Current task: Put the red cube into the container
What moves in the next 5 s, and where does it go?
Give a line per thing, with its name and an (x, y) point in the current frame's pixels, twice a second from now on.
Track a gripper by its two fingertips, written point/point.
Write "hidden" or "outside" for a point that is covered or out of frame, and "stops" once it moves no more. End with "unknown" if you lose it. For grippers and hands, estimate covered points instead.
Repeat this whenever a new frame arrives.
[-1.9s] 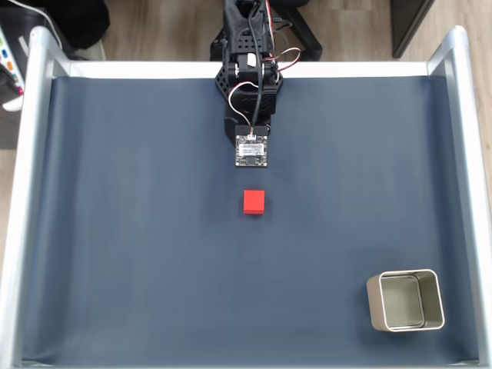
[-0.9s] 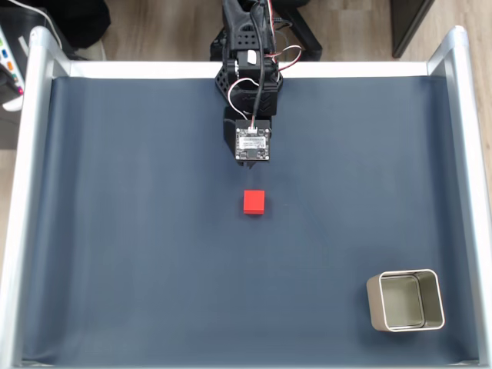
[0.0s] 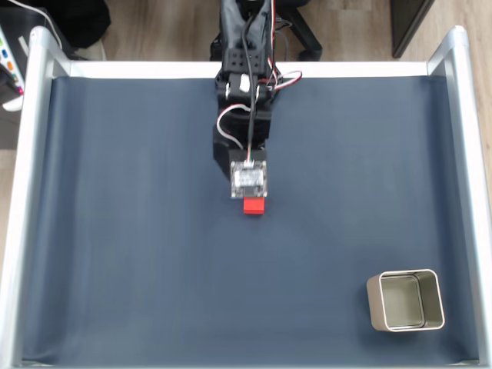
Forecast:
red cube: (254, 202) hidden hidden hidden hidden hidden (294, 210) (355, 235) (395, 268) (408, 288) (416, 299)
gripper: (234, 180)/(253, 182) (234, 196)/(262, 199) (242, 202)/(269, 204) (245, 208)/(271, 211) (245, 209)/(261, 211) (245, 209)/(258, 210) (292, 212)/(307, 210) (346, 242)/(361, 238) (381, 272)/(397, 267) (392, 288)/(407, 282) (401, 301)/(417, 296)

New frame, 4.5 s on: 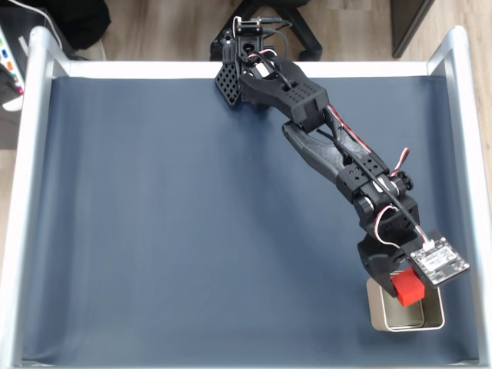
red cube: (408, 288) (416, 299) (417, 300) (416, 300) (408, 297) (391, 298) stops
gripper: (392, 288)/(407, 282) (401, 301)/(417, 296) (400, 301)/(415, 296) (402, 304)/(420, 298) (401, 303)/(424, 296) (401, 303)/(424, 296) (404, 299)/(404, 299) (346, 293)/(346, 293) (291, 256)/(291, 256) (257, 209)/(257, 209) (249, 185)/(249, 185)

